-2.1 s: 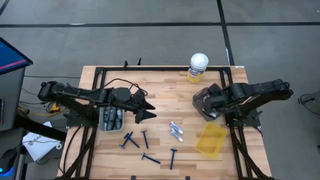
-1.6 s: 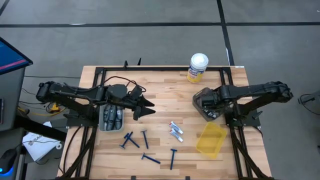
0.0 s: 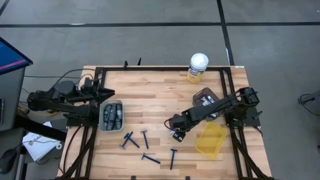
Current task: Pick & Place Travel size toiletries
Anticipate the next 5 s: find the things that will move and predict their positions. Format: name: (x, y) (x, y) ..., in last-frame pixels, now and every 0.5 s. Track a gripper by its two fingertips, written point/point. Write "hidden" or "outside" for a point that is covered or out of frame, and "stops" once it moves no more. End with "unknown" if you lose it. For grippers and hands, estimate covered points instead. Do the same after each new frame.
robot's left gripper: (115, 91)/(115, 93) (123, 100)/(123, 100) (125, 102)/(125, 102) (125, 101)/(125, 101) (125, 101)/(125, 101) (127, 102)/(127, 103) (127, 103)/(127, 103) (127, 102)/(127, 102) (115, 95)/(115, 95) (115, 95)/(115, 95) (118, 96)/(118, 96)
robot's right gripper: (179, 134)/(183, 129) (180, 133)/(183, 128) (179, 133)/(182, 127) (182, 129)/(184, 127) (180, 119)/(181, 118) (193, 98)/(194, 97) (199, 102)/(200, 101) (202, 105)/(204, 104) (204, 106)/(208, 103) (201, 106)/(208, 102) (197, 105)/(205, 101)

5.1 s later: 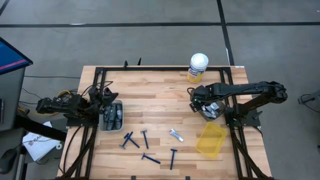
robot's left gripper: (118, 94)/(118, 94) (115, 84)/(115, 84) (116, 86)/(116, 86) (117, 107)/(116, 107) (114, 105)/(114, 106) (122, 117)/(122, 117) (123, 124)/(123, 125) (122, 123)/(122, 124) (122, 118)/(121, 119) (118, 125)/(118, 125) (119, 125)/(119, 125)
robot's right gripper: (197, 105)/(204, 100) (187, 108)/(194, 103) (185, 110)/(192, 105) (184, 109)/(191, 105) (183, 109)/(189, 104) (181, 108)/(187, 104) (180, 110)/(187, 105) (175, 127)/(179, 119) (173, 134)/(177, 125) (173, 138)/(177, 129) (174, 139)/(179, 131)

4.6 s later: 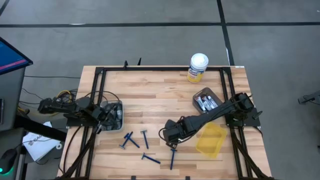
robot's left gripper: (118, 126)/(118, 127) (124, 116)/(123, 116) (125, 101)/(125, 101) (126, 102)/(126, 103) (126, 102)/(126, 103) (125, 104)/(125, 104) stops
robot's right gripper: (171, 138)/(176, 130) (175, 140)/(180, 132) (181, 142)/(186, 134) (179, 141)/(184, 133) (179, 141)/(183, 133) (182, 140)/(183, 138) (182, 136)/(183, 135) (203, 107)/(205, 106) (210, 104)/(214, 101) (184, 116)/(191, 112) (168, 140)/(175, 135)

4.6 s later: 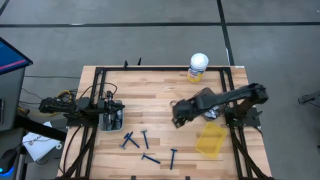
blue disposable razor: (173, 159) (172, 159) (171, 159) (170, 159) (173, 157) (179, 145) (182, 136) hidden hidden (214, 139) (214, 139)
robot's right gripper: (180, 122)/(187, 118) (166, 145)/(173, 140) (167, 160)/(175, 157) (169, 158)/(173, 156) (172, 156)/(172, 155) (177, 143)/(177, 143) (190, 130)/(191, 129) (211, 133)/(212, 133) (207, 136)/(214, 136) (167, 136)/(174, 133) (157, 130)/(160, 124)

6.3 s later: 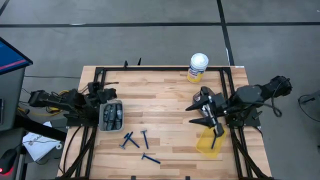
blue disposable razor: (146, 139) (146, 139) (146, 139) (146, 139) (146, 139) (146, 138) (146, 137) (146, 133) (151, 122) (154, 111) (154, 110)
robot's left gripper: (116, 90)/(116, 91) (143, 102)/(143, 103) (153, 116)/(153, 124) (143, 119)/(144, 128) (142, 123)/(143, 132) (144, 126)/(145, 134) (144, 129)/(144, 132) (146, 127)/(146, 128) (149, 115)/(150, 116) (154, 103)/(154, 104) (155, 104)/(155, 104)
robot's right gripper: (190, 122)/(186, 111) (197, 119)/(194, 109) (201, 127)/(197, 117) (201, 128)/(197, 118) (200, 127)/(197, 118) (200, 127)/(197, 118) (200, 127)/(197, 118) (200, 127)/(197, 118) (197, 118)/(197, 109) (182, 113)/(186, 108) (164, 120)/(165, 112)

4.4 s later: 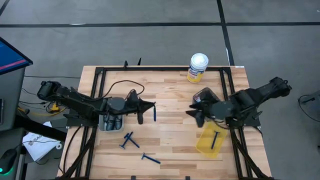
blue disposable razor: (154, 111) (154, 110) (154, 111) (154, 111) (154, 109) hidden hidden hidden (205, 136) stops
robot's left gripper: (154, 104)/(154, 105) (155, 104)/(155, 104) (155, 106)/(155, 106) (155, 106)/(155, 106) (155, 106)/(155, 106) (155, 104)/(156, 109) (147, 119)/(146, 125) (141, 133)/(138, 141) (139, 144)/(135, 153) (137, 146)/(133, 155) (138, 143)/(136, 149)
robot's right gripper: (187, 112)/(190, 106) (167, 121)/(168, 113) (155, 115)/(155, 108) (152, 115)/(152, 109) (151, 114)/(151, 112) (159, 118)/(159, 117) (201, 136)/(200, 135) (210, 140)/(209, 139) (213, 142)/(211, 139) (209, 144)/(207, 137) (207, 146)/(206, 139)

